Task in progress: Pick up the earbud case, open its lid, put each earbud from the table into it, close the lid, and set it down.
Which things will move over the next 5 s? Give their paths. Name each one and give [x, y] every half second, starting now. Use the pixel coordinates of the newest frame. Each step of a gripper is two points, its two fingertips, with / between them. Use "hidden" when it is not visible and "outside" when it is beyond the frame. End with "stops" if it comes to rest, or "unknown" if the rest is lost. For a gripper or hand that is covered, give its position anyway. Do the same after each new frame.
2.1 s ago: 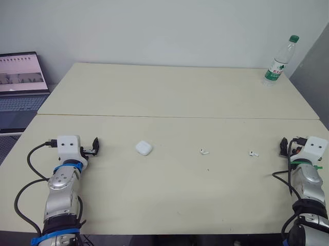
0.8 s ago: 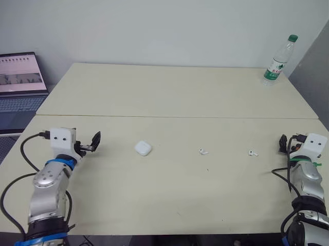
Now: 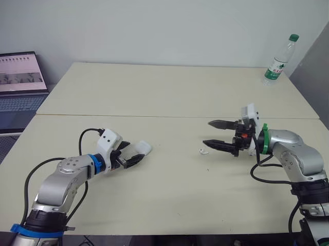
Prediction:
white earbud case: [144, 148] [145, 148] [147, 140] [164, 113] [166, 113] [168, 113] [171, 112] [176, 112] [169, 121] [167, 123] [166, 122]
left gripper: [130, 143]/[144, 155] [140, 141]/[154, 153] [141, 135]/[153, 146] [165, 104]/[168, 122] [167, 103]/[169, 123] [169, 103]/[170, 124] [167, 101]/[168, 124] [157, 96]/[162, 124] [159, 108]/[160, 127] [161, 113]/[162, 127] [163, 115]/[164, 127]
right gripper: [203, 141]/[208, 123] [196, 150]/[199, 128] [197, 148]/[201, 126] [178, 130]/[187, 117] [172, 127]/[181, 116] [166, 123]/[176, 115] [164, 120]/[174, 114] [170, 119]/[179, 112] [166, 127]/[173, 119] [164, 129]/[171, 120] [164, 128]/[170, 119]

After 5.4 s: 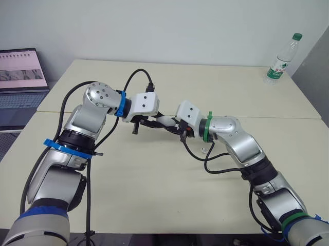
white earbud case: [166, 121] [162, 118] [162, 118] [161, 113] [160, 107] [159, 101] [163, 99] [164, 99] [165, 99] [166, 99] [165, 97]
white earbud: [204, 152] [204, 152] [204, 152] [204, 152] [204, 152] [204, 152] [206, 151] [206, 151] [211, 151] [215, 151] [259, 160]
left gripper: [165, 116]/[166, 126] [160, 115]/[163, 125] [160, 115]/[164, 125] [159, 112]/[165, 119] [158, 108]/[166, 113] [157, 104]/[166, 107] [160, 103]/[170, 105] [161, 102]/[171, 104] [162, 102]/[172, 104] [163, 102]/[173, 104] [162, 100]/[172, 102]
right gripper: [163, 127]/[170, 118] [170, 125]/[179, 103] [167, 124]/[176, 101] [182, 133]/[190, 112] [198, 142]/[203, 122] [213, 152]/[216, 133] [198, 159]/[202, 139] [200, 157]/[204, 143] [206, 156]/[208, 146] [211, 155]/[212, 148] [255, 164]/[255, 158]

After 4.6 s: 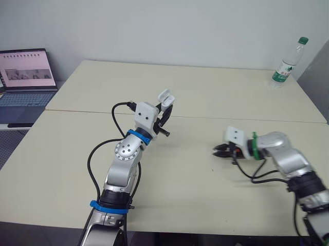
white earbud: [216, 151] [269, 163] [294, 169] [299, 173] [301, 174] [302, 175] [300, 173] [249, 152] [181, 90] [172, 93] [167, 95]
right gripper: [212, 154]/[213, 149] [265, 166]/[266, 160] [290, 173]/[290, 167] [295, 176]/[296, 170] [298, 178]/[298, 170] [300, 179]/[300, 169] [298, 176]/[299, 170] [245, 155]/[247, 150] [177, 92]/[181, 88] [168, 95]/[173, 91] [162, 96]/[169, 92]

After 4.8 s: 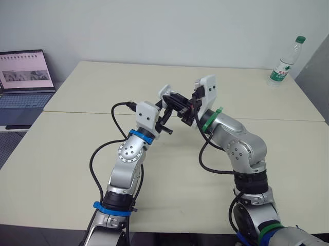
white earbud case: [167, 95] [167, 94] [166, 95] [163, 99] [166, 101] [166, 99] [167, 99] [168, 99] [172, 100] stops
white earbud: [167, 95] [167, 95] hidden [161, 105] [165, 105] [165, 104] [166, 104] [167, 104] [171, 105] stops
white earbud: hidden hidden hidden [256, 154] [256, 154] [256, 153] [257, 152] [266, 156] [312, 180] [313, 182] [315, 184]
left gripper: [163, 99]/[173, 102] [164, 98]/[174, 101] [163, 99]/[173, 101] [160, 103]/[170, 104] [163, 104]/[173, 105] [163, 103]/[173, 104] [164, 103]/[173, 104] [165, 103]/[175, 104] [169, 104]/[179, 105] stops
right gripper: [162, 96]/[169, 92] [162, 96]/[169, 92] [174, 103]/[183, 97] [242, 136]/[248, 129] [252, 150]/[255, 142] [252, 155]/[254, 146] [253, 155]/[254, 148] [263, 159]/[265, 154] [308, 184]/[307, 178] [308, 186]/[307, 174] [312, 189]/[310, 177]

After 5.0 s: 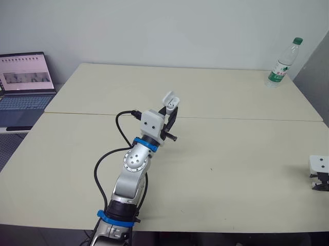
white earbud case: [171, 102] [171, 102] [171, 102] [170, 102] [174, 105] [178, 105] [180, 106] [182, 107] [183, 107] [191, 113] [192, 120]
white earbud: [170, 107] [170, 107] [171, 107] [170, 106] [173, 109] [177, 109] [179, 110] [180, 111] [182, 110] [189, 117] hidden
white earbud: [315, 184] [315, 184] [311, 183] [291, 174] [213, 110] [191, 95] [189, 100] [187, 104] [187, 106] [195, 113] hidden
left gripper: [168, 106]/[178, 107] [168, 106]/[178, 107] [168, 106]/[178, 107] [167, 106]/[177, 107] [171, 108]/[181, 110] [175, 109]/[186, 111] [177, 109]/[188, 112] [178, 110]/[189, 112] [179, 110]/[190, 113] [187, 116]/[197, 120] [187, 119]/[197, 124]
right gripper: [312, 189]/[310, 177] [313, 190]/[311, 178] [308, 188]/[307, 177] [289, 177]/[290, 171] [208, 112]/[212, 107] [186, 97]/[191, 93] [185, 101]/[190, 95] [184, 105]/[189, 97] [193, 96]/[198, 88] [186, 98]/[189, 95] [188, 108]/[190, 105]

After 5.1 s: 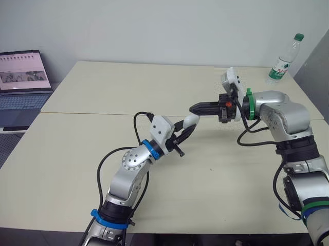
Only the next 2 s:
white earbud case: [191, 121] [189, 124] [187, 149] [180, 154] [183, 155]
left gripper: [187, 120]/[196, 125] [185, 124]/[194, 128] [190, 150]/[192, 152] [185, 154]/[187, 156] [130, 135]/[145, 147]
right gripper: [189, 110]/[191, 107] [199, 115]/[201, 108] [212, 159]/[213, 135] [206, 156]/[209, 132] [212, 153]/[214, 131]

